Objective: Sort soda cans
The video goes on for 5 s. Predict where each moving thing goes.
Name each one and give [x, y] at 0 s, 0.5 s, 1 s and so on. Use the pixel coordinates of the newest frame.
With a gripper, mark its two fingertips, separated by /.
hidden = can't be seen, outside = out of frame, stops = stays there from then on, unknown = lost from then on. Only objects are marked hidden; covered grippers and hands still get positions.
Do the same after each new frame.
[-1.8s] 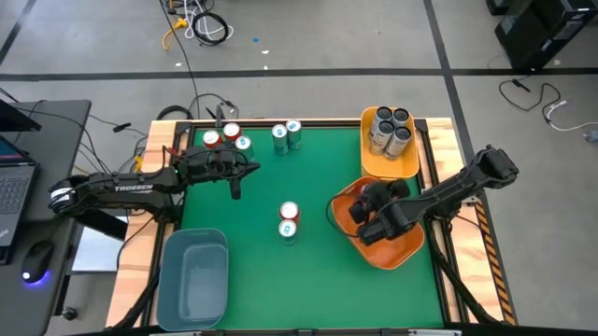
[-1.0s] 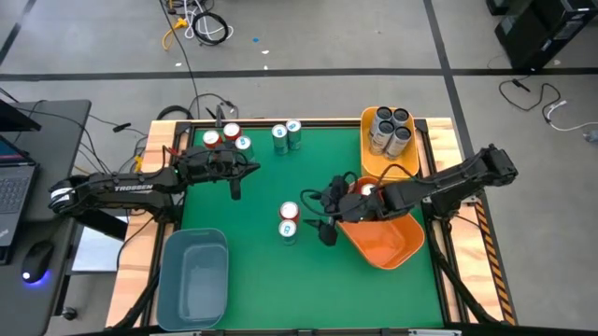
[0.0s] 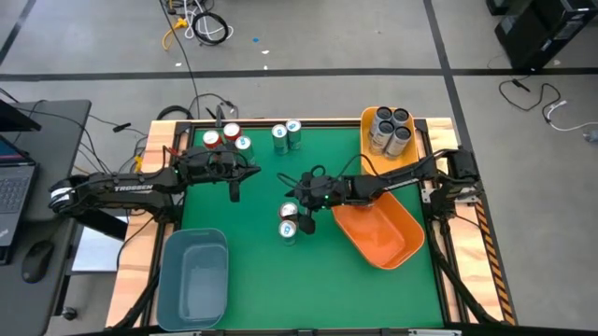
red soda can: [290, 216] [290, 212] [290, 209] [290, 209] [289, 208] [289, 207] [304, 197] [326, 192] [345, 201] [346, 205] [346, 206]
robot's right gripper: [284, 216]/[287, 196] [284, 208]/[288, 188] [282, 203]/[286, 183] [289, 213]/[290, 192] [285, 215]/[287, 195] [284, 213]/[286, 196] [290, 195]/[293, 177] [320, 198]/[326, 180] [337, 206]/[347, 190] stops

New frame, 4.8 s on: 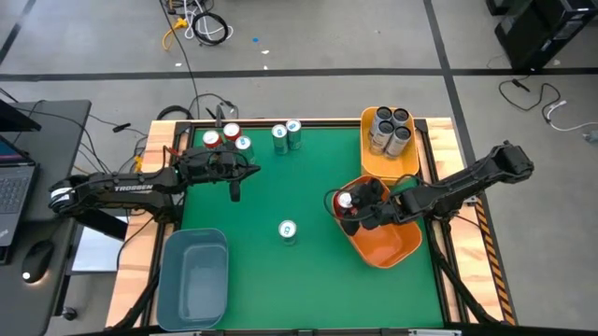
red soda can: [346, 205] [348, 208] [349, 211] [349, 211] [349, 211] [349, 211] [346, 209] [338, 204] [329, 194] [319, 184] [309, 174]
red soda can: hidden hidden hidden hidden [366, 196] [366, 196] [363, 194] [355, 188] [346, 180] [338, 172] [330, 163]
orange plastic bin: [377, 221] [376, 222] [376, 222] [376, 222] [376, 222] [376, 222] [372, 219] [363, 212] [351, 204] [339, 195] [328, 186]
robot's right gripper: [337, 207]/[347, 193] [333, 210]/[344, 194] [332, 212]/[340, 193] [361, 230]/[361, 228] [395, 252]/[395, 252] [415, 253]/[415, 253] [423, 254]/[423, 254] [408, 245]/[408, 245] [393, 228]/[393, 228] [369, 225]/[369, 225] [354, 218]/[354, 218]

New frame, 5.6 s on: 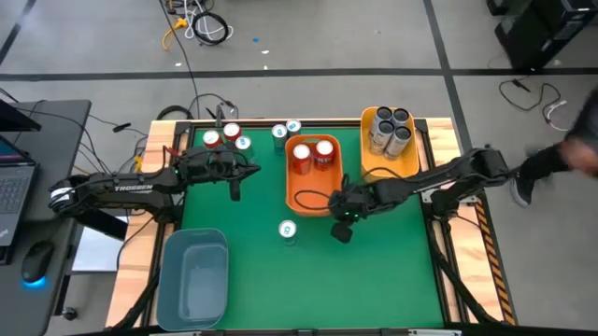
robot's left gripper: [261, 167]/[261, 167] [258, 151]/[258, 151] [225, 137]/[225, 137] [213, 148]/[213, 148] [205, 143]/[213, 153] [207, 133]/[218, 146] stops

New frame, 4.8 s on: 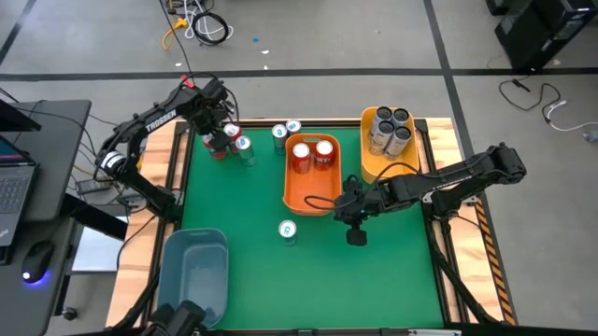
red soda can: [215, 146] [215, 146] [215, 146] [212, 143] [233, 141] [269, 151] [296, 173] [297, 175] [298, 173] stops
robot's left gripper: [207, 132]/[218, 143] [205, 134]/[217, 146] [208, 135]/[219, 147] [204, 131]/[214, 142] [206, 120]/[217, 132] [260, 141]/[266, 156] [290, 155]/[291, 171] [296, 157]/[294, 173] [296, 159]/[294, 175] [299, 155]/[295, 177] [297, 143]/[295, 156]

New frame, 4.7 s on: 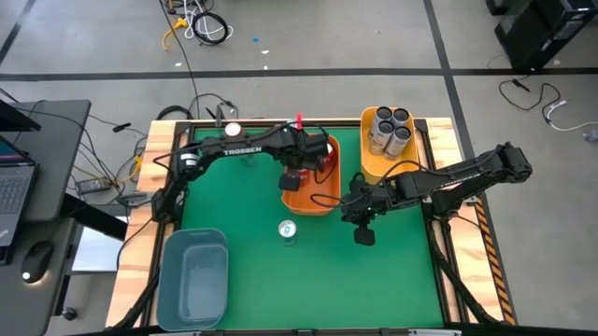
red soda can: [235, 138] [235, 138] [235, 138] [235, 138] [235, 138] [235, 138] [236, 138] [238, 137] [240, 135] [241, 127] [241, 118]
robot's left gripper: [298, 154]/[295, 174] [291, 138]/[290, 146] [256, 112]/[256, 112] [229, 127]/[229, 127] [222, 129]/[222, 129] [219, 128]/[223, 132] [226, 125]/[237, 134] [227, 123]/[239, 133] [232, 122]/[242, 132] [232, 119]/[239, 127] [234, 107]/[241, 114]
robot's right gripper: [343, 221]/[343, 221] [343, 221]/[343, 221] [337, 220]/[337, 220] [327, 214]/[327, 214] [315, 195]/[315, 195] [315, 194]/[315, 194] [317, 199]/[317, 198] stops

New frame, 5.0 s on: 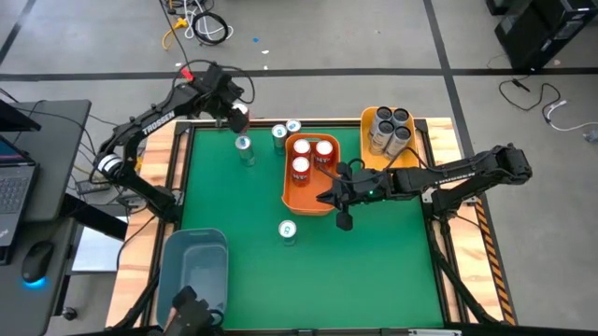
red soda can: [241, 118] [257, 132] [267, 140] stops
robot's left gripper: [234, 107]/[241, 114] [248, 98]/[249, 100] [249, 112]/[249, 113] [246, 133]/[246, 133] [241, 132]/[245, 142] stops

